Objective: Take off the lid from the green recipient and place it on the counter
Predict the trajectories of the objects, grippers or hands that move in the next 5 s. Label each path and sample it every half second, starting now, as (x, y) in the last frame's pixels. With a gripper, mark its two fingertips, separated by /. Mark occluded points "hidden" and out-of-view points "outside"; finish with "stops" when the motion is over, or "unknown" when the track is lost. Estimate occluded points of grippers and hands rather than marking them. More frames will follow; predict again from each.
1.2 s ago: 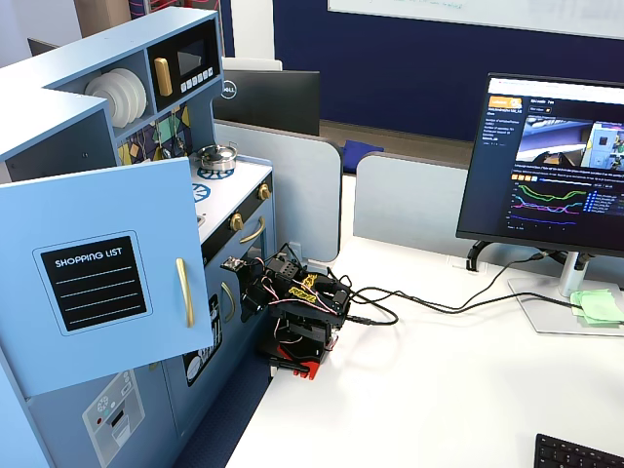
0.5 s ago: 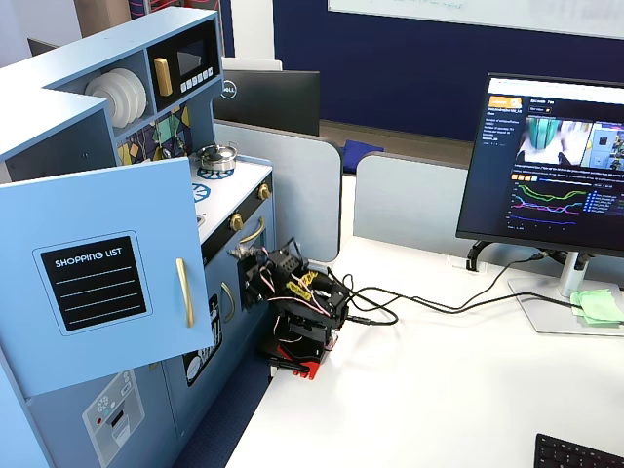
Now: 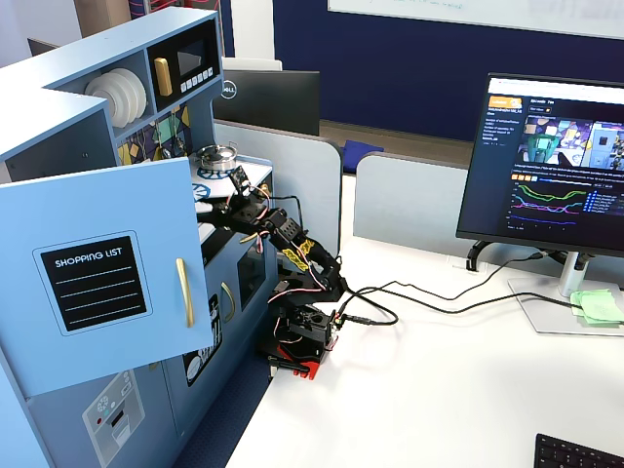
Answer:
green lid: hidden hidden hidden hidden hidden hidden (198, 162) (199, 173) (200, 192) stops
black robot gripper: (179, 220)/(182, 207) (174, 211)/(180, 197) (169, 201)/(177, 188) (168, 197)/(175, 188) (169, 195)/(174, 189) (173, 180)/(178, 175) (194, 172)/(201, 166) (206, 181)/(214, 175) (207, 199)/(214, 193) (204, 202)/(216, 195) (202, 228)/(214, 220)

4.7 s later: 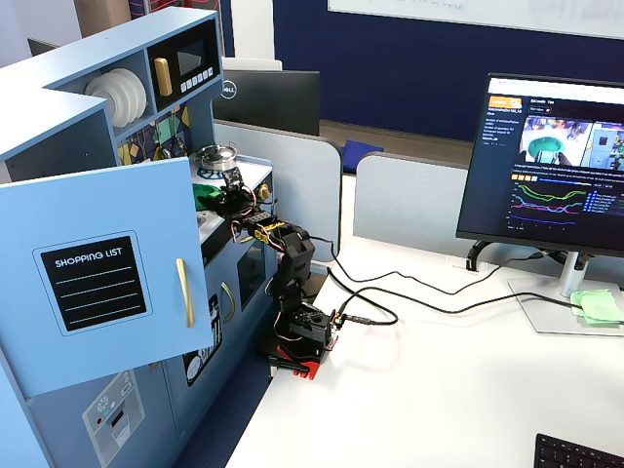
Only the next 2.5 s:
black robot gripper: (202, 202)/(216, 194) (203, 246)/(212, 237) (216, 298)/(220, 290) (236, 324)/(238, 319) (243, 326)/(245, 322) (242, 326)/(244, 322)

